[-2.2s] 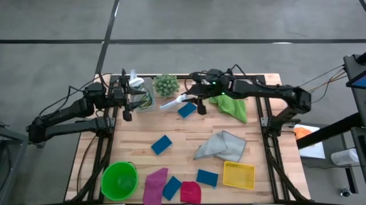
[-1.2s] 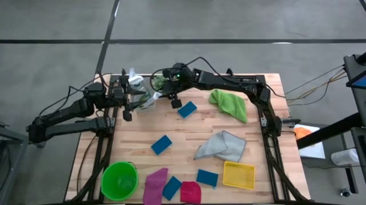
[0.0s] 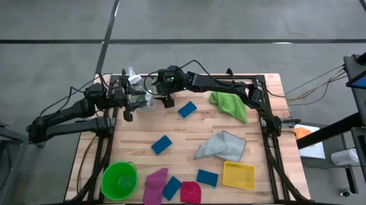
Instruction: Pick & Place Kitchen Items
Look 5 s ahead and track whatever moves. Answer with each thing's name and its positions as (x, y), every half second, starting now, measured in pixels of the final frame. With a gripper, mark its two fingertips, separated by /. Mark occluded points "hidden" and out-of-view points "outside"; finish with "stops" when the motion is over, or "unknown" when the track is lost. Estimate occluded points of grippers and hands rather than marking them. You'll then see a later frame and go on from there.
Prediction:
robot's left gripper: (147, 93)/(147, 101) (142, 95)/(143, 104) (136, 105)/(136, 113) (136, 107)/(136, 114) (139, 107)/(138, 115) (143, 109)/(142, 116) (147, 108)/(145, 115) (152, 111)/(150, 118) (153, 113)/(152, 121) (150, 119)/(149, 127) (146, 134)/(143, 141)
robot's right gripper: (154, 98)/(152, 86) (148, 107)/(144, 97) (160, 110)/(155, 102) (168, 119)/(167, 109) (193, 124)/(193, 114) (199, 126)/(200, 117) (204, 115)/(208, 108) (198, 130)/(197, 121) (211, 130)/(209, 121) (211, 127)/(210, 118) (210, 125)/(209, 117)

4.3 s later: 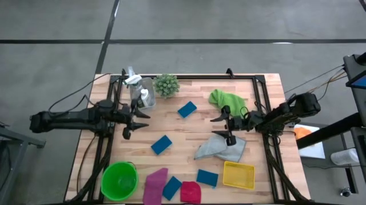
green cloth: (230, 104) (230, 104) (230, 104) (230, 104) (230, 104) (230, 104) (230, 104) (229, 105) (218, 107) (198, 114) (181, 121)
robot's left gripper: (150, 118)/(149, 125) (149, 125)/(148, 132) (143, 134)/(140, 141) (144, 129)/(142, 136) (144, 128)/(142, 135) (144, 126)/(143, 133) (144, 126)/(143, 133) (144, 126)/(143, 133) (144, 126)/(143, 133) (143, 124)/(142, 131) (147, 121)/(146, 128)
robot's right gripper: (212, 130)/(210, 121) (210, 125)/(210, 116) (209, 125)/(209, 117) (205, 120)/(207, 112) (212, 110)/(216, 103) (218, 111)/(221, 104) (217, 111)/(221, 105) (219, 109)/(221, 106) (213, 107)/(213, 107) (199, 112)/(199, 112) (186, 121)/(186, 121)

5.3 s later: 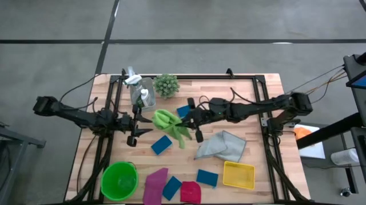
green cloth: (170, 125) (162, 126) (161, 125) (161, 126) (156, 128) (147, 131) (128, 147) (126, 159) (123, 172) (123, 177) (123, 177)
robot's left gripper: (154, 123)/(153, 130) (161, 125)/(160, 132) (165, 124)/(164, 130) (164, 127)/(164, 127) (157, 126)/(157, 126) (146, 131)/(146, 131) (126, 148)/(126, 148) (112, 166)/(112, 166) (118, 178)/(118, 178) (118, 179)/(118, 179) (121, 182)/(121, 182)
robot's right gripper: (175, 125)/(175, 124) (166, 127)/(165, 127) (164, 128)/(164, 128) (165, 127)/(165, 127) (165, 125)/(164, 118) (172, 145)/(167, 129) (190, 145)/(185, 129) (209, 139)/(206, 124) stops

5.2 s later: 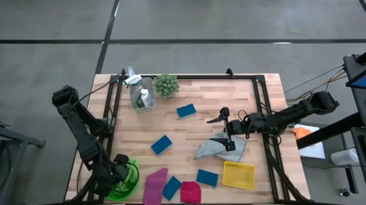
robot's left gripper: (121, 182)/(121, 182) (123, 179)/(120, 184) (116, 174)/(113, 182) (121, 158)/(119, 166) (135, 141)/(135, 144) (135, 154)/(135, 154) (133, 154)/(133, 154) (134, 152)/(134, 152) (132, 164)/(132, 164) (123, 172)/(123, 172) (124, 170)/(124, 170)

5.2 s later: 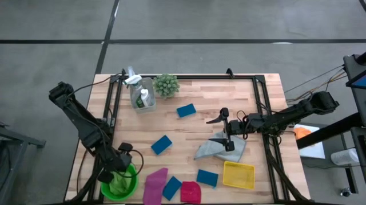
grey cloth: (222, 147) (222, 147) (222, 147) (222, 147) (222, 147) (222, 147) (223, 147) (213, 148) (185, 148) (169, 146) (166, 142)
robot's left gripper: (125, 171)/(125, 171) (127, 172)/(127, 172) (140, 164)/(140, 164) (148, 156)/(147, 161) (153, 139)/(151, 146) (154, 134)/(153, 141) (154, 134)/(153, 141) (154, 134)/(153, 141) (154, 135)/(153, 141) (154, 140)/(151, 149) (161, 133)/(159, 148)
robot's right gripper: (208, 139)/(206, 124) (208, 139)/(206, 124) (208, 140)/(205, 125) (199, 145)/(196, 130) (200, 152)/(197, 139) (205, 162)/(203, 149) (206, 156)/(206, 145) (202, 148)/(202, 148) (174, 149)/(174, 149) (167, 139)/(167, 139) (165, 139)/(165, 139)

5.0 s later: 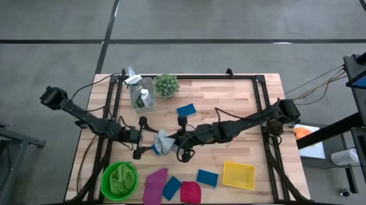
grey cloth: (166, 142) (164, 141) (162, 142) (153, 147) (131, 160) (106, 178) (109, 185) (121, 184) (122, 184) (121, 183) (119, 182)
robot's left gripper: (161, 133)/(159, 148) (170, 133)/(168, 147) (173, 138)/(173, 140) (162, 137)/(162, 138) (147, 147)/(147, 147) (116, 171)/(116, 171) (121, 181)/(121, 181) (125, 176)/(125, 176) (124, 176)/(120, 184) (118, 171)/(114, 180) (114, 173)/(109, 182)
robot's right gripper: (165, 139)/(165, 139) (162, 136)/(162, 136) (162, 140)/(162, 140) (165, 146)/(164, 135) (193, 153)/(190, 138) (204, 147)/(202, 133) (205, 149)/(202, 135) stops

